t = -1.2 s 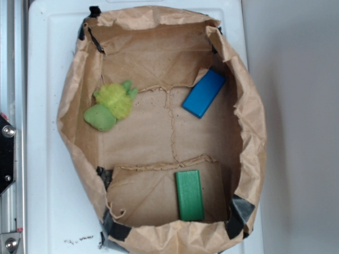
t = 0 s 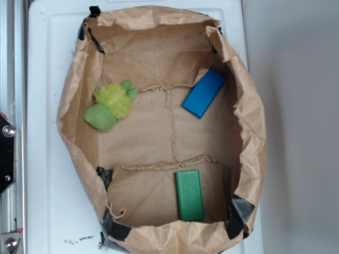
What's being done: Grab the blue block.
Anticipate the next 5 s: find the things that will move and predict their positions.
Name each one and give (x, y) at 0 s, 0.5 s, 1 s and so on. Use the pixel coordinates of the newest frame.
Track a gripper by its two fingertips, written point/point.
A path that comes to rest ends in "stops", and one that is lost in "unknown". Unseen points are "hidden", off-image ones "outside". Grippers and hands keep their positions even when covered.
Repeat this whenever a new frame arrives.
black robot gripper: outside (13, 148)/(47, 177) (82, 140)/(114, 169) (133, 134)/(164, 162) (143, 134)/(173, 162) (151, 129)/(182, 157) (172, 110)/(202, 137) (185, 102)/(213, 128) (190, 95)/(216, 120) (190, 88)/(215, 110) (177, 89)/(202, 112)

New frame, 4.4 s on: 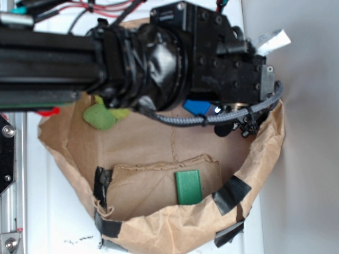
blue block: (204, 93) (204, 93) (204, 93) (204, 93) (201, 93) (200, 94) (200, 94) (199, 93) (198, 93) (178, 92) (154, 92)
black robot gripper: (193, 87)/(218, 110) (180, 89)/(205, 112) (167, 91)/(192, 114) (154, 92)/(179, 116) (162, 92)/(186, 115) (170, 91)/(193, 113) (174, 90)/(198, 111) (177, 90)/(199, 111) (181, 91)/(201, 109) (163, 93)/(182, 110) (138, 94)/(158, 111)

